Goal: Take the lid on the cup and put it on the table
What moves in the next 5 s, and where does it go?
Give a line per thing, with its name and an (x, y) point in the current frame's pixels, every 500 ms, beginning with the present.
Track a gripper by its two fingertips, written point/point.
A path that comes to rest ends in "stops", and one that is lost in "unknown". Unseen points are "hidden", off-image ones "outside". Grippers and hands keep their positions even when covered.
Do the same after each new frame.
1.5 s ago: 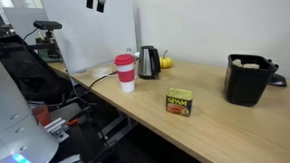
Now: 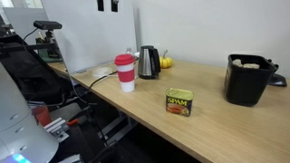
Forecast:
gripper: (115, 13)/(102, 13) (114, 23)/(101, 21) (115, 22)/(102, 21) (118, 21)/(103, 21) (114, 19)/(98, 18) (114, 19)/(98, 18) (115, 18)/(98, 18) (121, 8)/(104, 8) (128, 14)/(109, 12) stops

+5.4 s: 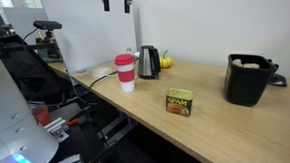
gripper: (128, 13)/(109, 12) (127, 16)/(108, 15) (125, 31)/(107, 28) (123, 46)/(107, 43) (124, 54)/(110, 52) (128, 58)/(114, 56) (129, 59)/(115, 57) (130, 59)/(118, 57) (130, 59)/(118, 57) (130, 58)/(118, 56) (128, 56)/(116, 53)

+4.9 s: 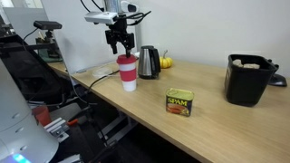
red cup lid: (126, 59) (126, 59) (126, 59) (126, 59) (127, 59) (128, 58) (129, 54) (131, 56) (134, 65) (136, 74) (136, 86)
gripper: (128, 57)/(116, 54) (129, 53)/(115, 50) (130, 55)/(115, 53) (131, 59)/(117, 58) (132, 60)/(119, 58) (133, 60)/(120, 58) (134, 56)/(121, 54) (140, 49)/(127, 47) (152, 58)/(140, 55) (141, 76)/(132, 71) (137, 88)/(130, 82)

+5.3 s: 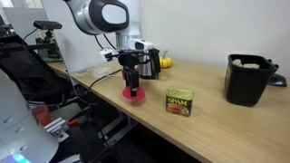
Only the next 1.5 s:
red cup lid: (134, 93) (133, 100) (136, 102) (137, 102)
gripper: (134, 95)/(129, 88) (132, 102)/(128, 94) (137, 100)/(132, 91) (144, 87)/(138, 79)

